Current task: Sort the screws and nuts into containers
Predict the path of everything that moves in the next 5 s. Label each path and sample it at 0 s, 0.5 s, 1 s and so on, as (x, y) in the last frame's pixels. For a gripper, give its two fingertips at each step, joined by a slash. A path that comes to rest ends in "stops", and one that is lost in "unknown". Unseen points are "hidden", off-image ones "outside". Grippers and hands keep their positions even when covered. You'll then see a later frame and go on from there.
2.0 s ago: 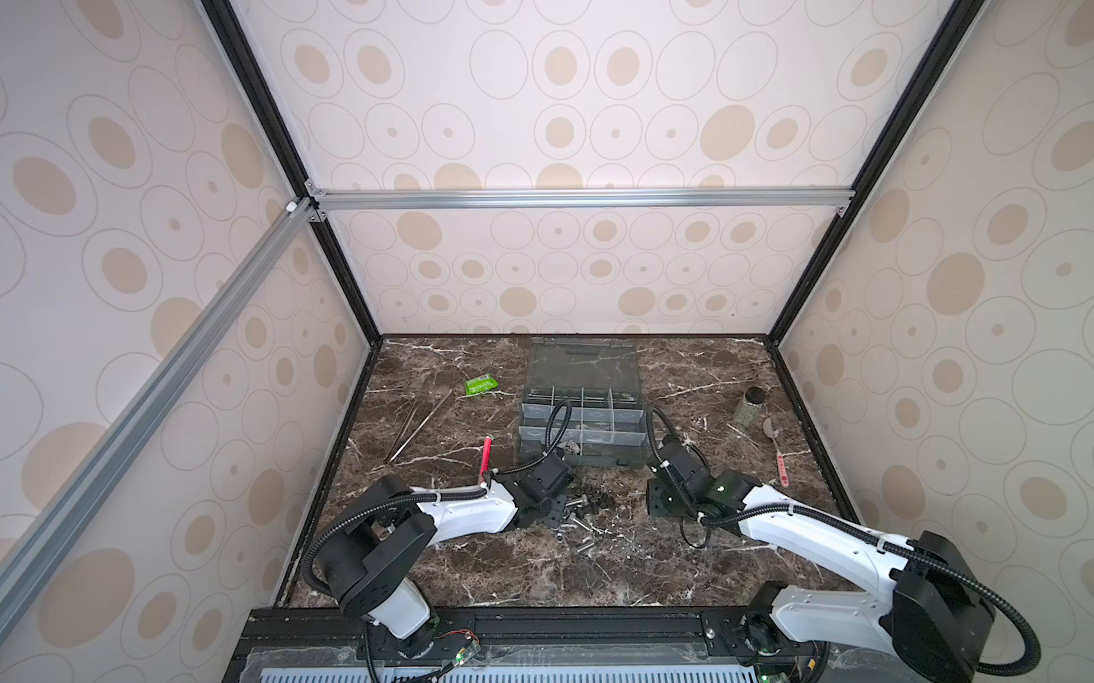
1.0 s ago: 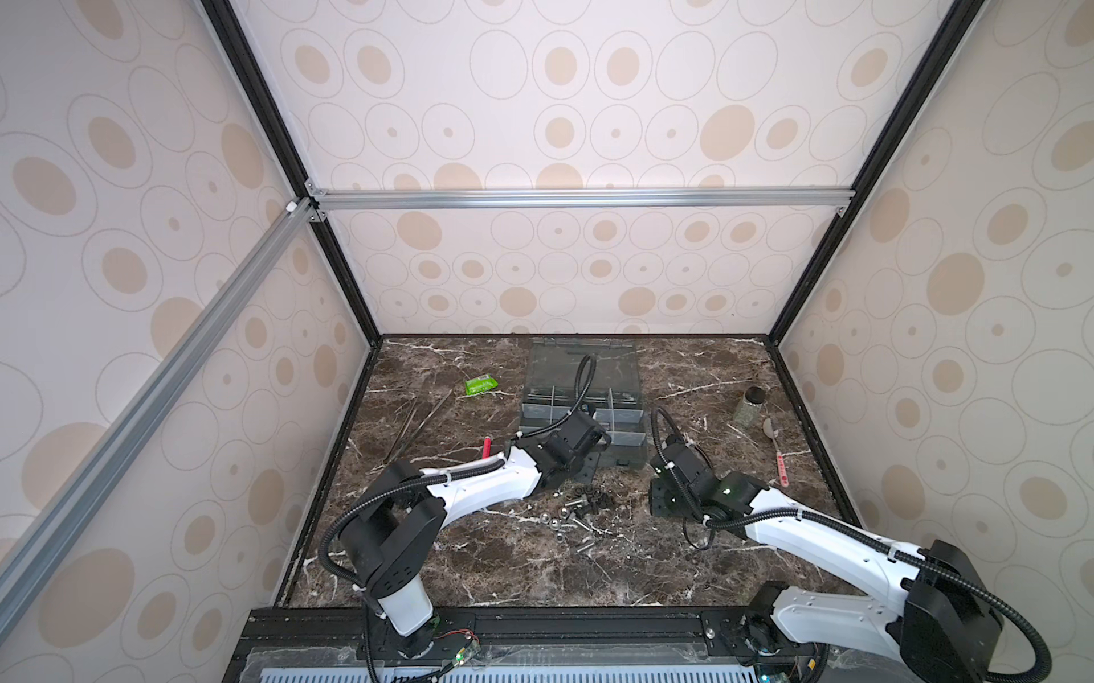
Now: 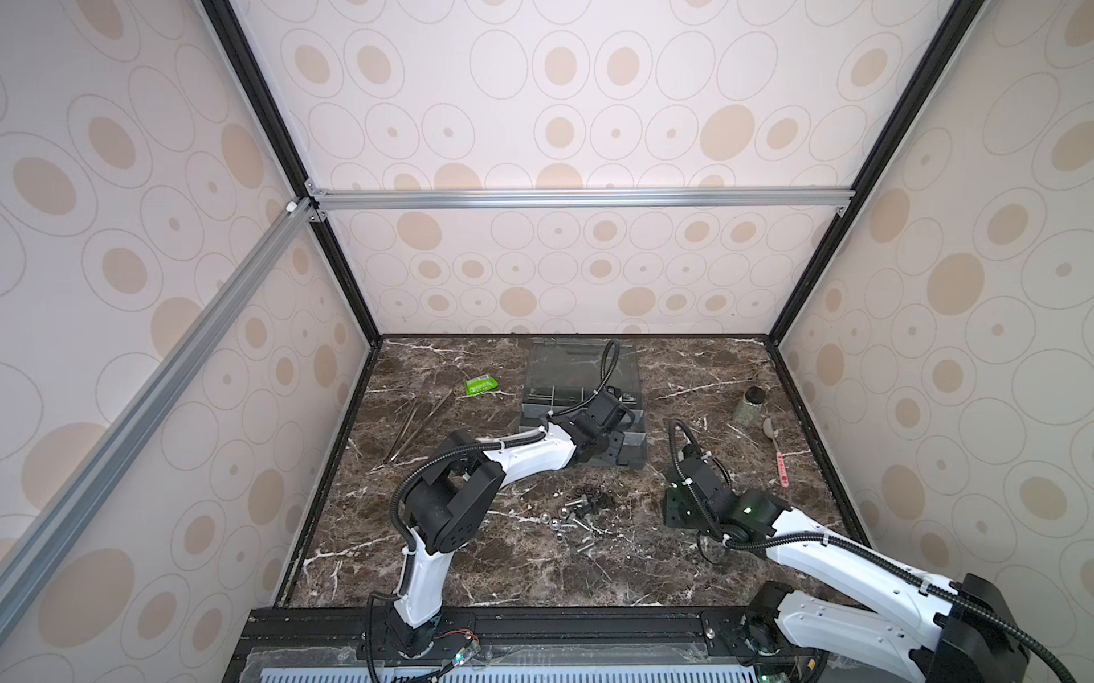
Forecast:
left gripper: (610, 451)/(619, 444) (592, 456)/(602, 451) (567, 461)/(578, 459) (530, 469)/(542, 467) (499, 479)/(511, 477) (488, 486)/(500, 484) (482, 491)/(494, 488) (480, 495)/(492, 492) stops
right gripper: (667, 519)/(667, 507) (664, 520)/(664, 508) (657, 519)/(656, 507) (627, 512)/(624, 500) (579, 509)/(573, 499) (556, 519)/(548, 510) (550, 525)/(542, 517) (549, 525)/(541, 517) (548, 524)/(542, 517) (548, 520)/(545, 515) (562, 502)/(557, 497)

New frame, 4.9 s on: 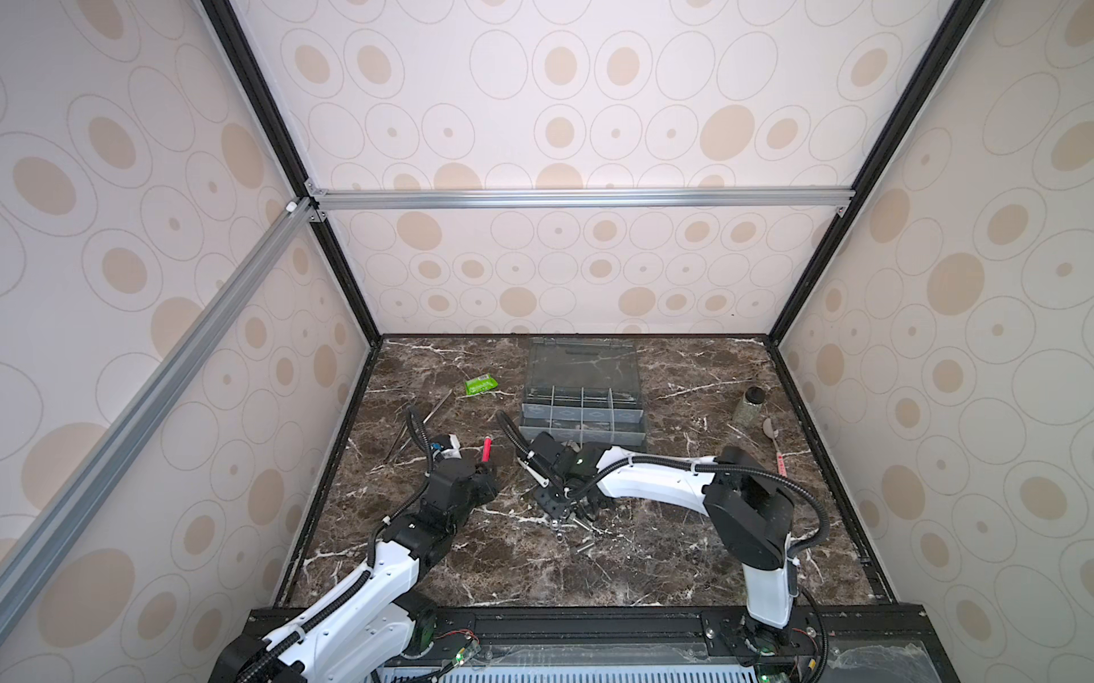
left gripper: (482, 500)/(494, 497) (483, 502)/(495, 498) (484, 502)/(496, 499) (485, 502)/(497, 499) (485, 502)/(497, 499) (485, 502)/(497, 499) (485, 504)/(497, 500) (494, 505)/(506, 502) (521, 512)/(533, 510) (536, 525)/(547, 522) (549, 536)/(559, 533)
right gripper: (554, 511)/(549, 505) (595, 469)/(591, 463) (613, 460)/(611, 453) (619, 457)/(618, 450) (621, 456)/(619, 449) (621, 458)/(619, 447) (622, 458)/(621, 447) (636, 463)/(634, 452) (655, 482)/(653, 470) (665, 493)/(665, 481) (673, 502)/(673, 490)

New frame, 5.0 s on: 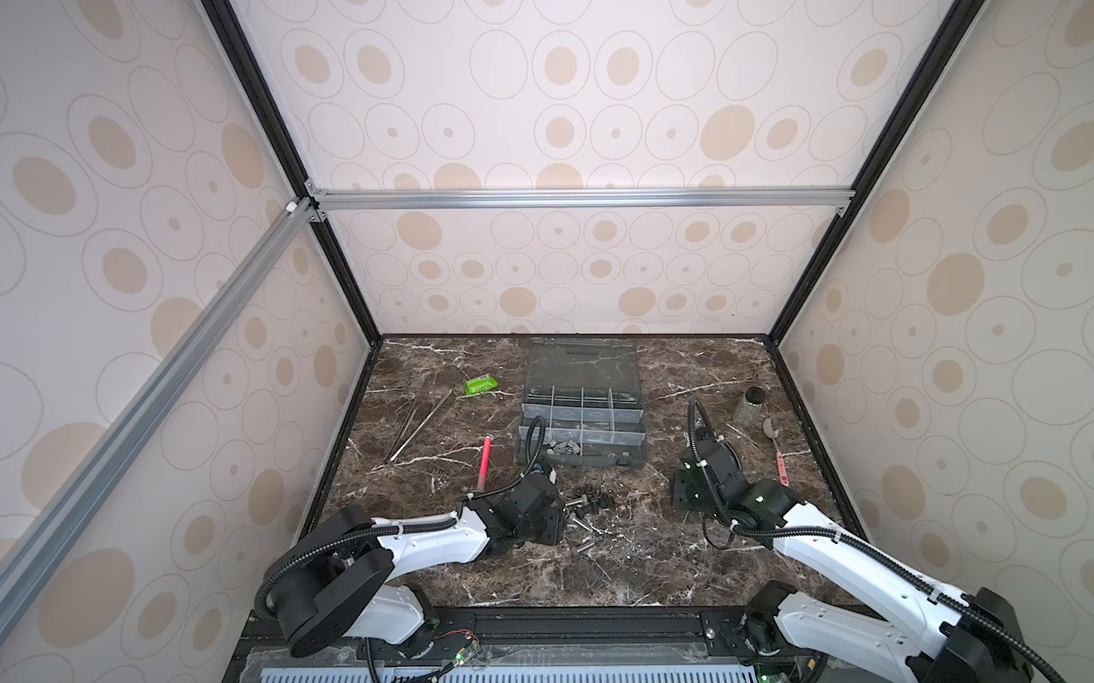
left gripper: (549, 536)/(559, 533) (551, 534)/(562, 530) (556, 531)/(566, 528) (557, 528)/(564, 524) (557, 528)/(564, 524) (576, 507)/(583, 504) (593, 471)/(600, 467) (602, 453)/(609, 449) stops

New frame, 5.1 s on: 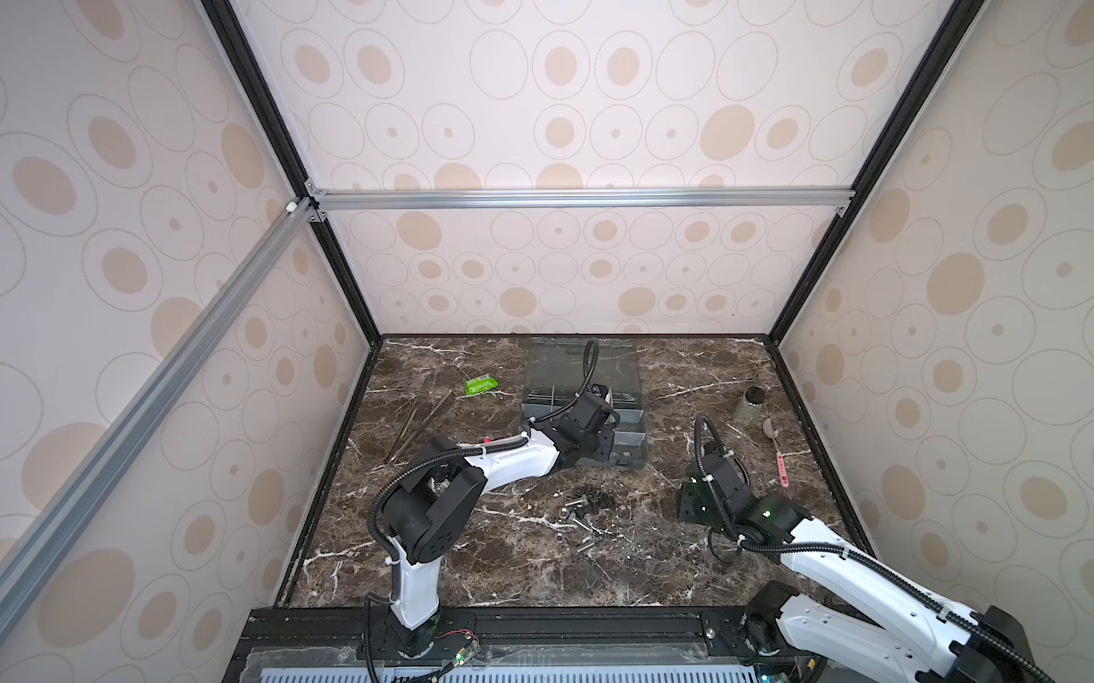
left gripper: (595, 454)/(605, 451) (585, 456)/(595, 454) (563, 459)/(574, 458) (526, 469)/(538, 469) (497, 482)/(508, 480) (482, 494)/(492, 491) stops
right gripper: (680, 514)/(680, 502) (679, 516)/(679, 504) (667, 515)/(667, 503) (630, 510)/(626, 498) (580, 520)/(573, 509) (562, 533)/(555, 524) (559, 539)/(550, 531) (559, 540)/(550, 532) (558, 538)/(551, 531) (557, 536)/(552, 531) (582, 503)/(578, 497)

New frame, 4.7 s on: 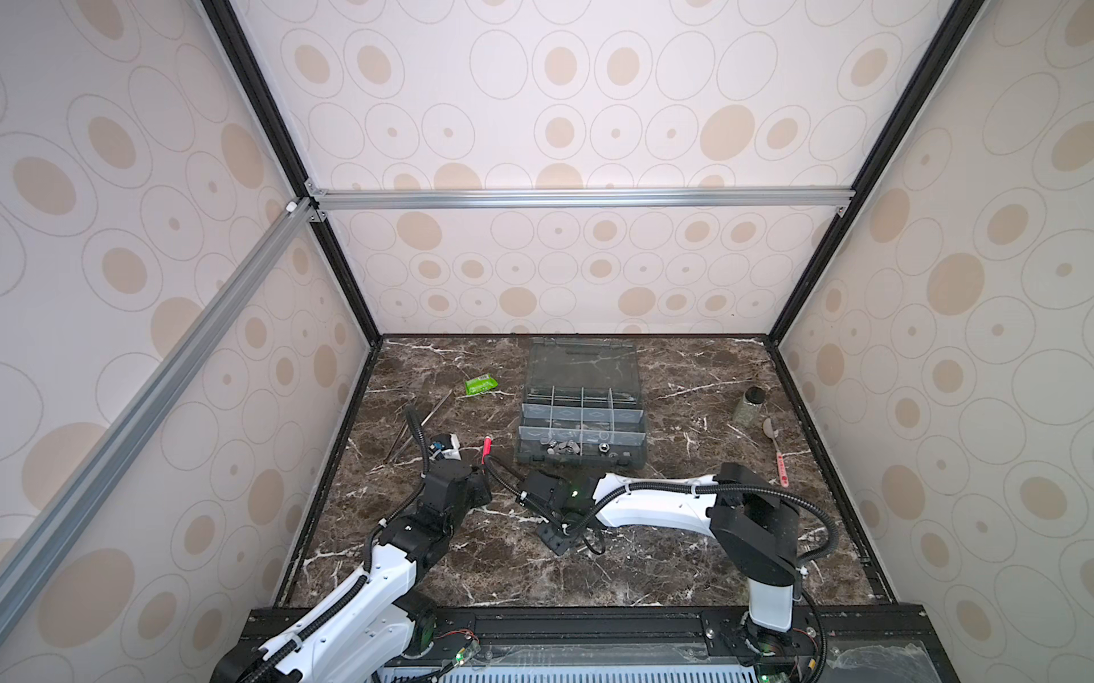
left gripper: (479, 502)/(489, 499) (480, 502)/(490, 499) (481, 503)/(492, 499) (483, 503)/(493, 500) (484, 504)/(494, 500) (485, 505)/(495, 501) (498, 510)/(509, 507) (515, 515)/(527, 513) (538, 519)/(550, 518) (552, 523)/(563, 520) (558, 525)/(568, 521)
right gripper: (557, 536)/(552, 531) (599, 481)/(595, 475) (616, 457)/(612, 450) (617, 454)/(613, 447) (618, 453)/(614, 445) (620, 451)/(615, 440) (636, 463)/(632, 452) (654, 480)/(652, 468) (663, 492)/(663, 480) stops

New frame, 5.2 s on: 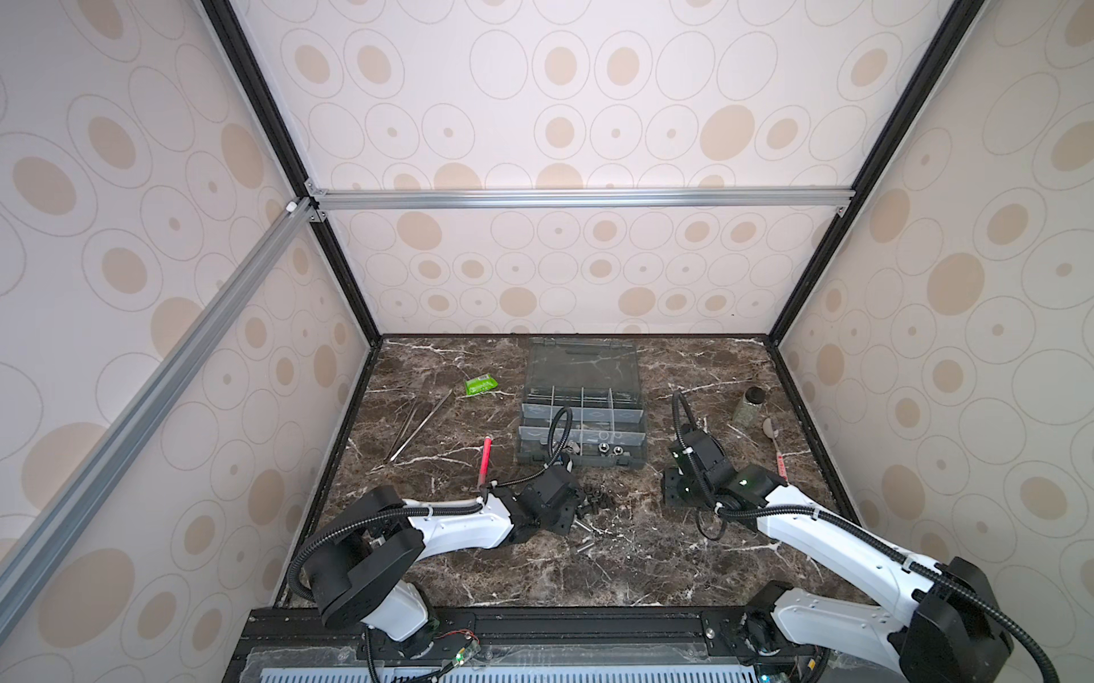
left gripper: (559, 526)/(569, 521) (562, 528)/(573, 519) (564, 524)/(574, 517) (568, 524)/(576, 517) (568, 524)/(576, 517) (566, 525)/(574, 519) (565, 525)/(572, 520) (564, 526)/(569, 521) (563, 526)/(568, 521) (580, 491)/(585, 486) (606, 459)/(611, 454)

